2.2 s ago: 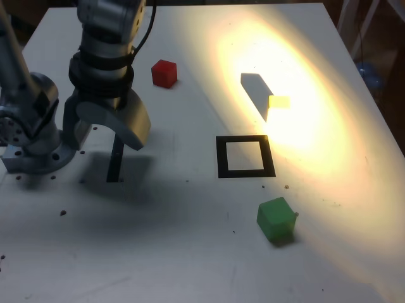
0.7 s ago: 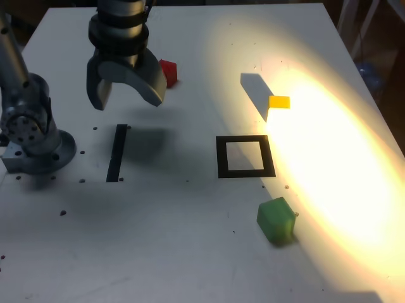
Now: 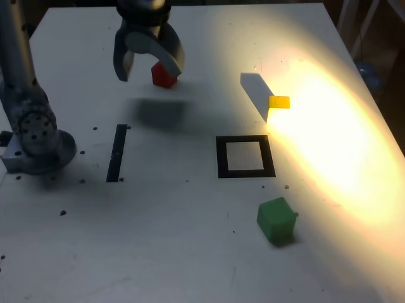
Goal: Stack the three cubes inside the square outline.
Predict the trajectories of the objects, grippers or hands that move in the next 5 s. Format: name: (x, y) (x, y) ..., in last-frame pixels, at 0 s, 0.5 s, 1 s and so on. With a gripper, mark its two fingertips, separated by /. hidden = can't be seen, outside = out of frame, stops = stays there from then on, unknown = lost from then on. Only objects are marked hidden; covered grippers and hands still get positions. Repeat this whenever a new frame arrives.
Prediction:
red cube: (165, 74) (165, 74) (165, 74) (164, 74) (161, 74) (161, 75) (173, 84) (200, 106) (221, 124) (233, 138) (240, 148)
gripper: (177, 86)/(130, 74) (182, 80)/(138, 66) (190, 83)/(148, 71) (178, 85)/(152, 78) (170, 82)/(152, 77) (171, 82)/(155, 77) (183, 88)/(165, 84) (212, 108)/(192, 105) (236, 135)/(216, 131) (249, 148)/(228, 144) (278, 159)/(224, 148)

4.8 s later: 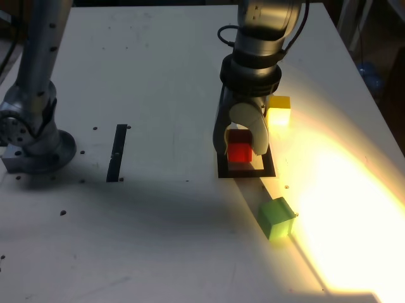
yellow cube: (279, 110) (279, 110) (279, 110) (279, 110) (279, 110) (279, 110) (269, 103) (257, 98) (245, 110) (236, 120) (237, 124)
gripper: (270, 155)/(229, 147) (280, 154)/(226, 144) (280, 109)/(226, 100) (293, 98)/(244, 88) (296, 114)/(257, 106) (287, 123)/(266, 118) (283, 124)/(264, 119) (263, 107)/(243, 103) (247, 123)/(224, 119) (249, 137)/(227, 132) (250, 141)/(227, 137)

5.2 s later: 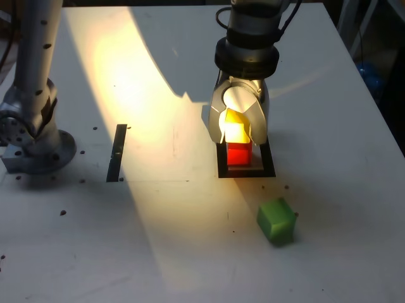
green cube: (277, 219) (277, 219) (277, 219) (277, 219) (277, 219) (277, 219) (277, 219) (277, 219) (277, 220) (275, 219) (265, 178)
gripper: (267, 145)/(227, 137) (281, 153)/(224, 140) (276, 125)/(218, 113) (319, 140)/(257, 117) (299, 182)/(249, 144) (294, 212)/(248, 169) (304, 240)/(259, 194) (300, 244)/(264, 205) (293, 240)/(270, 215) (287, 236)/(269, 216) (285, 224)/(266, 205)

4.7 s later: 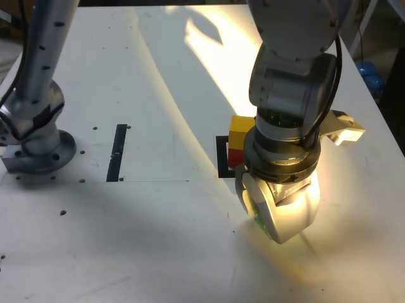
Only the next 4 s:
green cube: (274, 218) (261, 158) (256, 115) (247, 110) (242, 109) (244, 111) (246, 114) stops
gripper: (287, 236)/(269, 216) (282, 194)/(261, 177) (276, 122)/(250, 114) (266, 118)/(241, 113) (258, 116)/(233, 111) (290, 122)/(229, 111) (269, 103)/(208, 93) (186, 101)/(129, 90) (146, 136)/(91, 123)

